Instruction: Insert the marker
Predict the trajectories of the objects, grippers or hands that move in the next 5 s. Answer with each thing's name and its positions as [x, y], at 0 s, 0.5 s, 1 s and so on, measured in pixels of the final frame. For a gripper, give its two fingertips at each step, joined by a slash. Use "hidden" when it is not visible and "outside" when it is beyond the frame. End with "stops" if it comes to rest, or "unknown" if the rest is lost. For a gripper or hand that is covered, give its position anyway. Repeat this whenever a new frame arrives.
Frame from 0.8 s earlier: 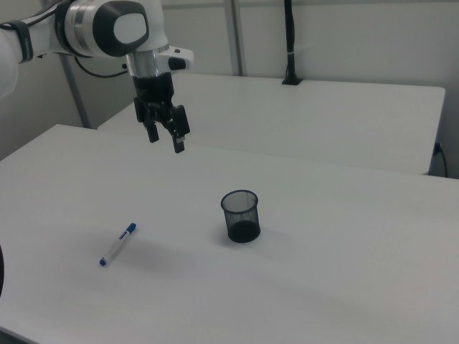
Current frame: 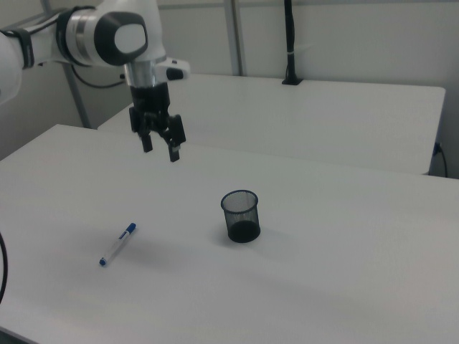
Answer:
blue and white marker: [118, 244] [118, 244] [118, 244] [119, 243] [121, 241] [125, 237] [163, 195] [202, 166] [234, 160] [242, 172] [249, 184]
gripper: [175, 161]/[151, 152] [163, 193]/[138, 188] [134, 226]/[109, 223] [140, 232]/[120, 230] [134, 232]/[128, 231] [139, 225]/[133, 224] [181, 173]/[175, 172] [216, 142]/[211, 141] [255, 136]/[250, 134] [269, 151]/[264, 149] [262, 165]/[257, 162]

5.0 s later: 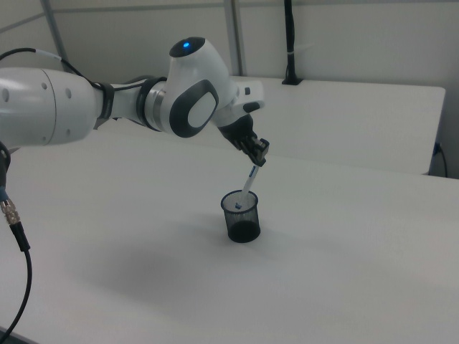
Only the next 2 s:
blue and white marker: [250, 182] [246, 198] [244, 210] stops
gripper: [263, 163]/[258, 161] [261, 172]/[252, 168] [263, 176]/[244, 167] [229, 170]/[206, 159] [191, 158]/[165, 148]

